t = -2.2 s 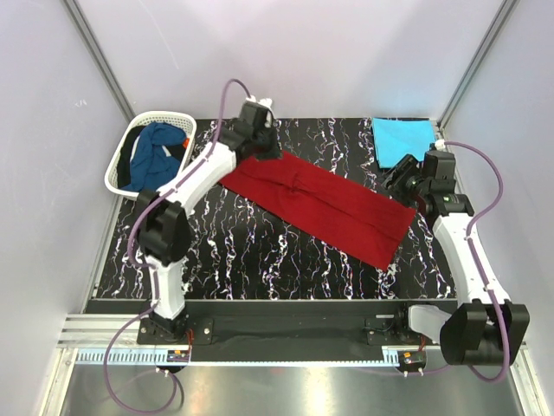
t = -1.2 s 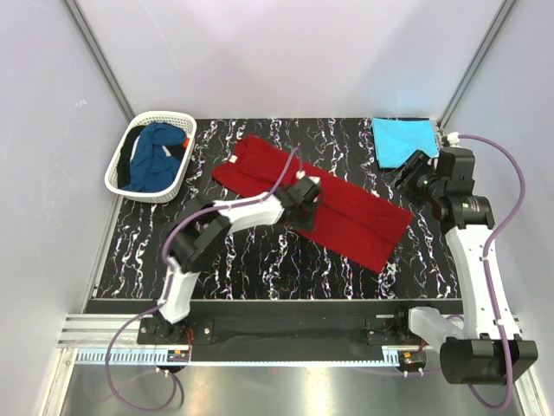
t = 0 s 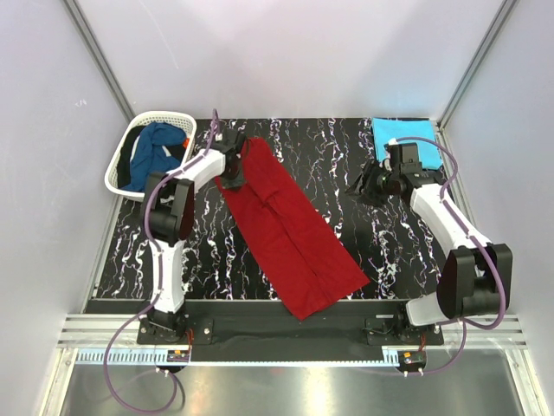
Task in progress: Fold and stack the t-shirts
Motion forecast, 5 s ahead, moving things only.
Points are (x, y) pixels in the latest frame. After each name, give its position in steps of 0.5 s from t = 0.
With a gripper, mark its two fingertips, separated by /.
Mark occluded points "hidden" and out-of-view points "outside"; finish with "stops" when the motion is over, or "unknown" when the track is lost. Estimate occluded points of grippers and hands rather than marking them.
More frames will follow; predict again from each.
red t-shirt: (287, 230) (288, 212) (288, 212) (288, 212) (287, 212) stops
left gripper: (240, 185)/(231, 187) (252, 155)/(245, 157) (257, 156)/(243, 159) (267, 244)/(254, 244) (268, 264)/(257, 265) (270, 285)/(260, 286) (264, 289)/(254, 289) (258, 289)/(248, 289) (257, 284)/(246, 287) (250, 287)/(236, 291) (255, 287)/(243, 292)
right gripper: (347, 191)/(361, 201) (344, 176)/(357, 187) (345, 197)/(357, 208) (340, 248)/(349, 257) (337, 258)/(344, 266) (334, 268)/(340, 275) (332, 272)/(337, 280) (330, 274)/(336, 282) (333, 274)/(339, 282) (335, 275)/(341, 282) (332, 279)/(339, 285)

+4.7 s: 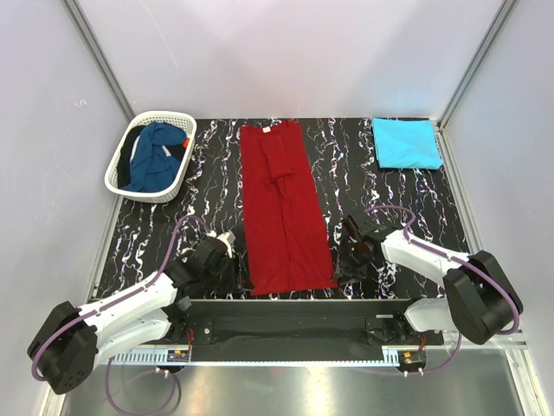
red t-shirt: (283, 211) (283, 211) (282, 211) (281, 206) (279, 194) (279, 183) (279, 180) stops
left gripper: (253, 287)/(241, 292) (257, 288)/(244, 292) (255, 287)/(248, 290) (252, 271)/(249, 274) (250, 232)/(246, 235) (249, 195)/(246, 198) (245, 182)/(242, 184) (243, 178)/(240, 180) (242, 175)/(238, 178) (241, 178)/(236, 181) (241, 182)/(236, 186)
right gripper: (333, 277)/(340, 284) (332, 280)/(339, 286) (327, 281)/(332, 285) (321, 266)/(325, 269) (314, 226)/(318, 229) (311, 188)/(314, 191) (312, 176)/(316, 178) (312, 171)/(315, 173) (310, 170)/(314, 173) (310, 174)/(315, 177) (311, 175)/(317, 179)

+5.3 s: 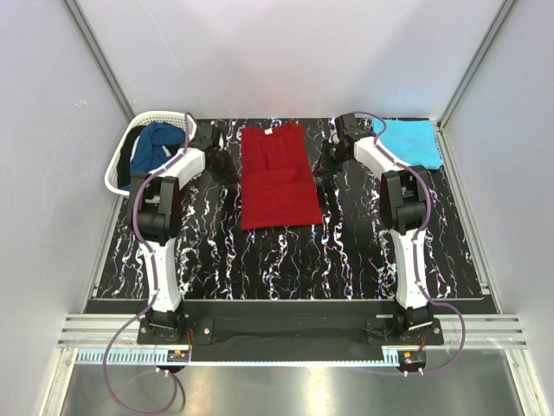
red t-shirt: (279, 178) (279, 178) (276, 177) (275, 177) (275, 177) (275, 177) (276, 178) (282, 185) (290, 204) (293, 212) (293, 201)
left gripper: (241, 180)/(235, 184) (248, 172)/(241, 176) (244, 175)/(239, 178) (239, 171)/(229, 176) (242, 217)/(231, 221) (243, 225)/(233, 229) (245, 226)/(240, 228) (247, 230)/(243, 233) (251, 242)/(248, 245) (254, 233)/(251, 235) (258, 192)/(255, 194)
right gripper: (313, 172)/(319, 176) (282, 166)/(292, 168) (291, 165)/(300, 166) (305, 169)/(316, 174) (313, 207)/(322, 214) (313, 220)/(320, 227) (315, 222)/(319, 225) (322, 227)/(325, 230) (336, 235)/(340, 239) (340, 226)/(343, 228) (336, 194)/(339, 197)

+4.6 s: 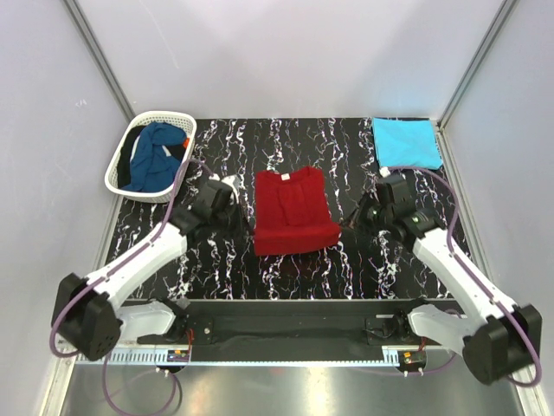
red t-shirt: (293, 213) (292, 199) (291, 189) (288, 185) (288, 185) (288, 185) (291, 192) (292, 201) stops
left gripper: (255, 231)/(251, 234) (259, 186)/(255, 188) (261, 156)/(257, 158) (259, 154)/(255, 156) (254, 162)/(245, 166) (262, 179)/(251, 183) (259, 200)/(249, 204) (261, 201)/(250, 205) (259, 180)/(249, 182) (263, 180)/(253, 180) (261, 175)/(253, 176)
right gripper: (340, 224)/(344, 227) (335, 189)/(338, 192) (330, 164)/(333, 167) (326, 160)/(331, 163) (327, 171)/(338, 176) (316, 194)/(329, 199) (320, 211)/(331, 215) (320, 207)/(332, 211) (322, 180)/(333, 185) (320, 178)/(331, 182) (321, 175)/(331, 179)

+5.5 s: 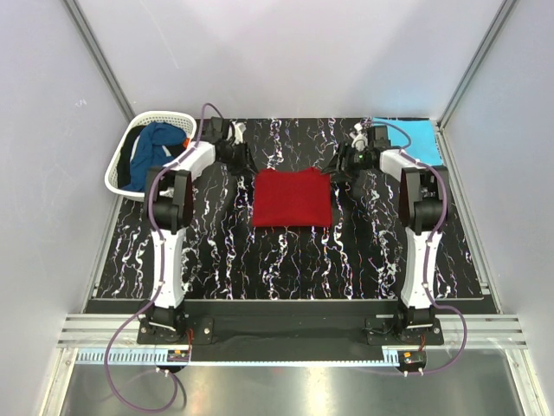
red t-shirt: (293, 198) (292, 198) (291, 196) (288, 193) (287, 192) (287, 192) (287, 192) (287, 192) (289, 191) (314, 186) (345, 178)
left gripper: (258, 172)/(248, 173) (257, 168)/(245, 171) (262, 203)/(252, 207) (271, 188)/(259, 189) (285, 192)/(272, 193) (286, 201)/(273, 201) (287, 201)/(274, 201) (287, 201)/(274, 201) (278, 184)/(264, 186) (266, 193)/(252, 195) (261, 207)/(246, 209)
right gripper: (322, 171)/(332, 176) (322, 167)/(334, 173) (319, 165)/(332, 173) (317, 172)/(332, 182) (317, 177)/(332, 186) (316, 177)/(332, 186) (316, 177)/(332, 186) (319, 182)/(330, 186) (324, 176)/(330, 179) (346, 166)/(351, 169) (371, 156)/(376, 159)

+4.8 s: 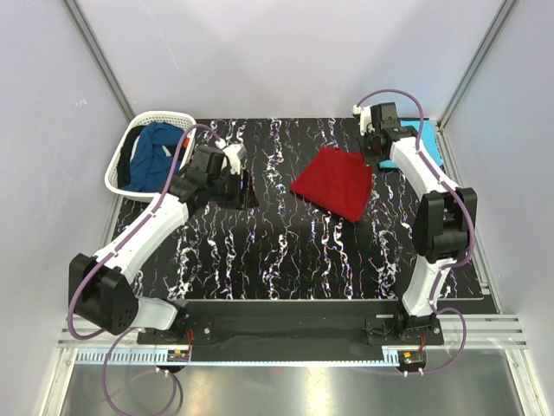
red t-shirt: (335, 182) (364, 169) (382, 156) (392, 150) (398, 147) (399, 146) (401, 142) stops
left gripper: (259, 205)/(245, 208) (264, 209)/(248, 211) (267, 211)/(250, 212) stops
right gripper: (365, 159)/(370, 162) (383, 149)/(388, 152) (396, 139)/(401, 141) (404, 132)/(408, 135) (411, 129)/(416, 131) (416, 127)/(421, 130) (419, 123)/(423, 126) (420, 122)/(425, 125) (422, 127)/(427, 130) (417, 136)/(424, 139) (407, 148)/(417, 152)

